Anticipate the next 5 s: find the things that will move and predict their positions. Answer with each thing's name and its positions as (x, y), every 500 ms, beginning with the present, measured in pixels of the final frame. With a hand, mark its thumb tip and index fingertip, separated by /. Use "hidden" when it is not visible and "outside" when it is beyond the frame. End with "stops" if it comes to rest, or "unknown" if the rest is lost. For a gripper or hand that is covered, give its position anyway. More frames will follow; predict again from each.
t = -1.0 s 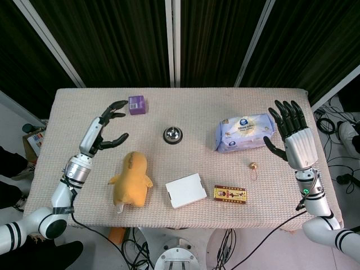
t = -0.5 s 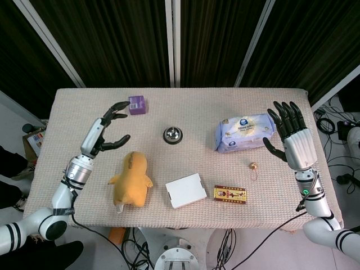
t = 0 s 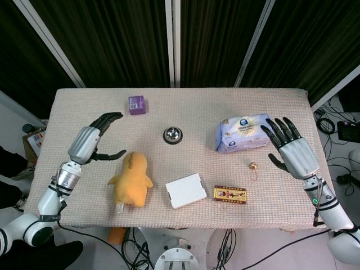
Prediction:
left robot hand: (125, 151)/(123, 115) (97, 179)/(94, 146) (96, 183)/(93, 151) (95, 183)/(92, 152) (95, 184)/(92, 152) stops
right robot hand: (269, 155)/(262, 126) (286, 177)/(276, 150) (267, 173)/(260, 156) (259, 170)/(254, 157) (255, 167)/(252, 157) (255, 167)/(253, 158) (255, 166)/(253, 159) (255, 166)/(253, 159) (257, 164)/(255, 159) (262, 161)/(261, 156) (263, 163)/(262, 159)

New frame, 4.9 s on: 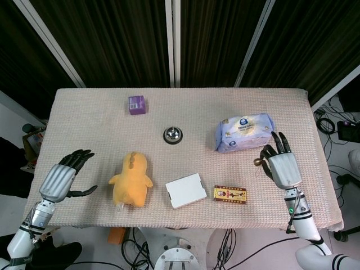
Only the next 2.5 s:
small golden bell with red string: (258, 163) (261, 172) (260, 180) stops
left robot hand: (97, 186)/(94, 154) (98, 187)/(96, 154) (97, 186)/(94, 154) (96, 186)/(93, 154) (85, 187)/(81, 155) (71, 189)/(63, 157)
right robot hand: (263, 161)/(262, 157) (264, 171)/(262, 167) (263, 179)/(260, 174) (266, 183)/(260, 163) (289, 188)/(286, 158) (321, 194)/(326, 160)

